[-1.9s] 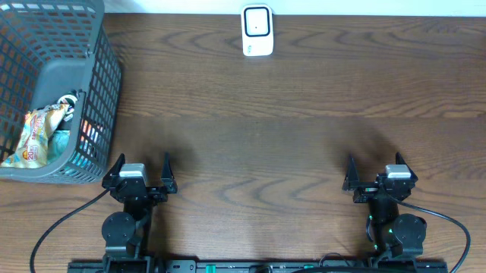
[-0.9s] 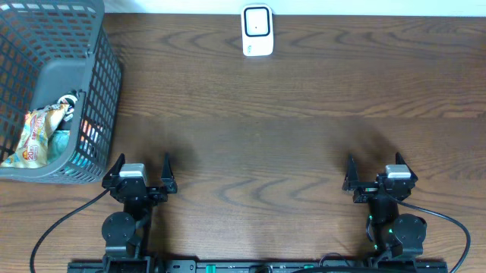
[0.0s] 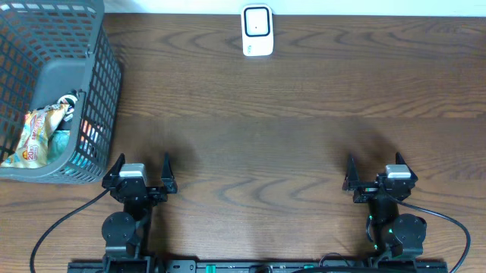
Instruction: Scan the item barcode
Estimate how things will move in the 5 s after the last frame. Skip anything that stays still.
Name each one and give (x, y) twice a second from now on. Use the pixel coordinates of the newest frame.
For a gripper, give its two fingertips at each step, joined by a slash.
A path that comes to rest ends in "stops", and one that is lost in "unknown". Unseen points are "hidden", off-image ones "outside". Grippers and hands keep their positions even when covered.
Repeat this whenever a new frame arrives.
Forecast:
robot's left gripper: (126, 155)/(166, 155) (125, 155)/(166, 155) (129, 153)/(169, 154) (155, 154)/(189, 161) (163, 155)/(194, 164) (156, 143)/(188, 161) (143, 119)/(182, 136) (109, 46)/(160, 54) outside/(10, 58) outside/(30, 83) outside/(42, 120)

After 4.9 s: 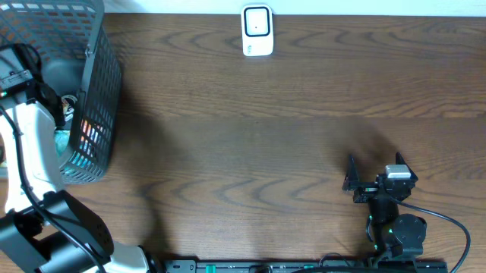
yellow snack bag: (36, 136) (36, 136) (35, 136) (24, 121) (28, 108) (125, 134) (221, 160) (240, 165) stops
robot's left gripper: outside/(43, 117) (17, 129)/(60, 130) (28, 136)/(45, 136) (21, 111)/(23, 111) outside (157, 22)/(159, 21) (238, 71)/(240, 71) (213, 116)/(241, 119) (199, 159)/(239, 158) (206, 170)/(246, 174) (220, 168)/(256, 184)

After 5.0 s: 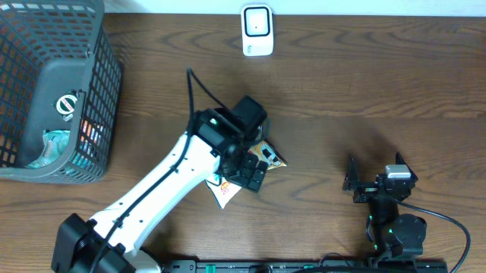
yellow snack bag: (240, 165) (240, 165) (242, 161) (250, 98) (256, 81) stops
robot's left gripper: (220, 168)/(256, 184) (225, 158)/(257, 177) (231, 161)/(246, 171) (244, 107)/(254, 109) (240, 81)/(258, 82) (231, 96)/(248, 97) (190, 132)/(231, 131) (197, 142)/(236, 139) (200, 144)/(239, 142) (191, 132)/(229, 124) (180, 81)/(219, 76)

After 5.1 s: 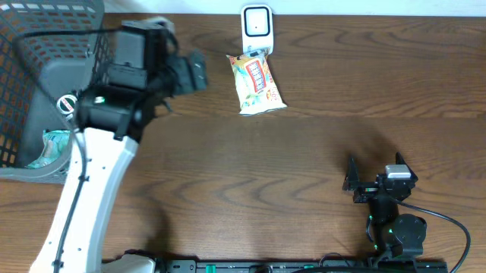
mint green wrapped packet: (52, 149) (52, 149) (52, 149) (52, 149) (52, 149) (52, 149) (41, 142) (42, 79) (146, 56) (215, 82) (222, 113)
robot's left gripper: (161, 70)/(202, 63) (16, 67)/(58, 39) (9, 123)/(37, 90) (30, 144)/(50, 119) (47, 151)/(63, 131) (50, 153)/(60, 142) (53, 142)/(55, 140) (14, 82)/(16, 79) (168, 60)/(170, 60) (226, 81)/(228, 81) (216, 95)/(235, 96)

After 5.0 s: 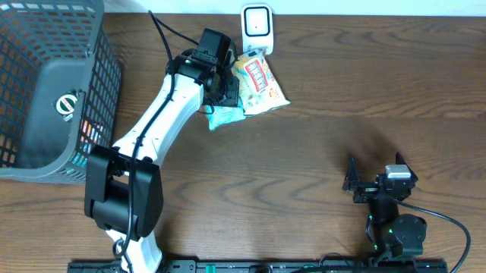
small teal and white tissue pack: (83, 156) hidden (83, 156) (83, 156) (83, 156) (81, 154) (77, 153) hidden hidden (157, 70) (230, 100)
robot's left gripper: (216, 95)/(235, 96) (154, 60)/(180, 56) (23, 98)/(43, 74) (32, 142)/(44, 116) (61, 163)/(69, 140) (74, 172)/(80, 149) (79, 163)/(81, 157) (57, 120)/(57, 113) (14, 85)/(16, 77) (172, 63)/(178, 61) (231, 98)/(239, 97)

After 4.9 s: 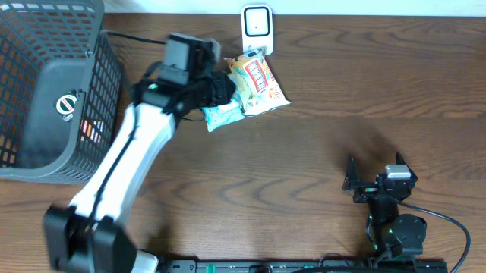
small teal and white tissue pack: (229, 96) (234, 116) (239, 133) stops
robot's left gripper: (227, 90)/(235, 89) (233, 114)/(251, 112) (233, 117)/(256, 115) (234, 115)/(258, 111) (225, 113)/(254, 109) (210, 109)/(242, 106) (191, 104)/(229, 96) (169, 75)/(206, 63) (52, 72)/(76, 39) (14, 117)/(23, 76) (46, 133)/(52, 95)

